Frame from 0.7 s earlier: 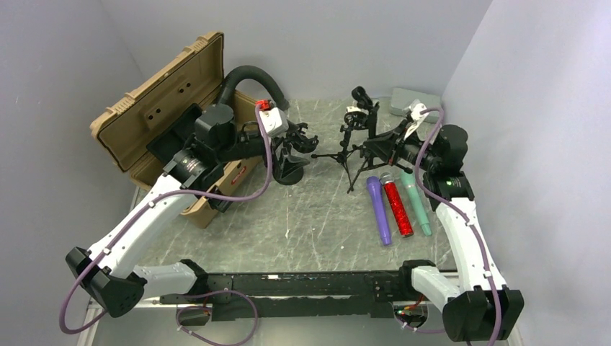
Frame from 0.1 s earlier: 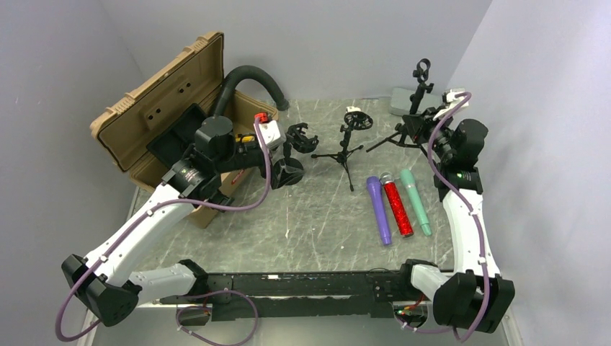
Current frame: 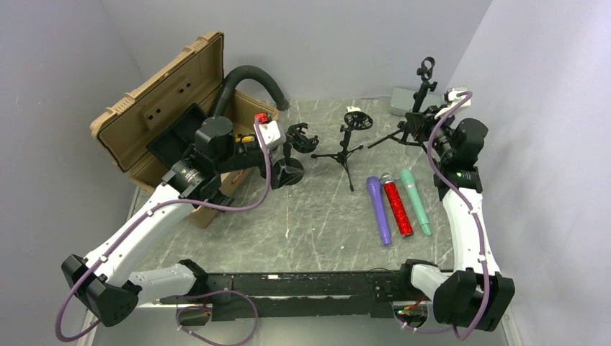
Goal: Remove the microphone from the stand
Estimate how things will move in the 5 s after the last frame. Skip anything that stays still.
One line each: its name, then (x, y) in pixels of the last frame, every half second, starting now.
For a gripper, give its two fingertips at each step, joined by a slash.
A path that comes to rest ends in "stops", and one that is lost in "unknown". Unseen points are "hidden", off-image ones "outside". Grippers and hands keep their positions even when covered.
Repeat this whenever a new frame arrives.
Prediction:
black tripod stand with ring clip: (410, 115) (415, 108) (414, 110) (402, 124) (393, 131) (391, 133) (391, 135) (393, 137) (394, 139) stops
robot's right gripper: (409, 112)/(412, 112) (418, 107)/(421, 107) (418, 108)/(421, 108) (404, 125)/(406, 125) (394, 128)/(396, 127) (391, 131)/(393, 130) (390, 132)/(392, 131) (392, 135)/(394, 135) (391, 137)/(395, 136) (393, 141)/(396, 140) (394, 143)/(397, 142)

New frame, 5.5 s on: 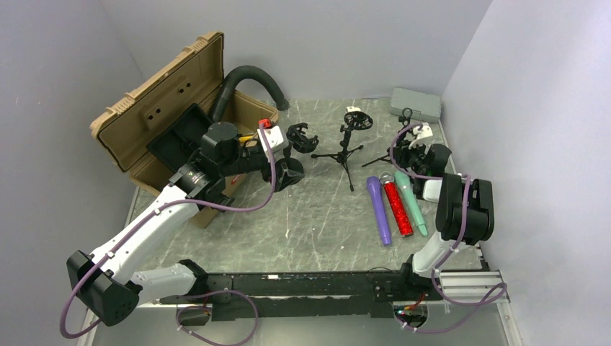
robot's left gripper: (293, 145)/(304, 174) (290, 145)/(302, 174) (274, 134)/(293, 158) (245, 122)/(272, 139) (215, 127)/(246, 141) (191, 144)/(224, 155) (187, 158)/(220, 166) (178, 153)/(212, 157) (185, 151)/(217, 156) (186, 155)/(218, 161) (187, 157)/(218, 162)
robot's right gripper: (392, 148)/(397, 146) (389, 147)/(405, 143) (390, 141)/(415, 135) (391, 147)/(418, 137) (388, 153)/(414, 143) (397, 153)/(426, 148) (402, 156)/(433, 153) (404, 158)/(435, 156) (410, 158)/(441, 157) stops

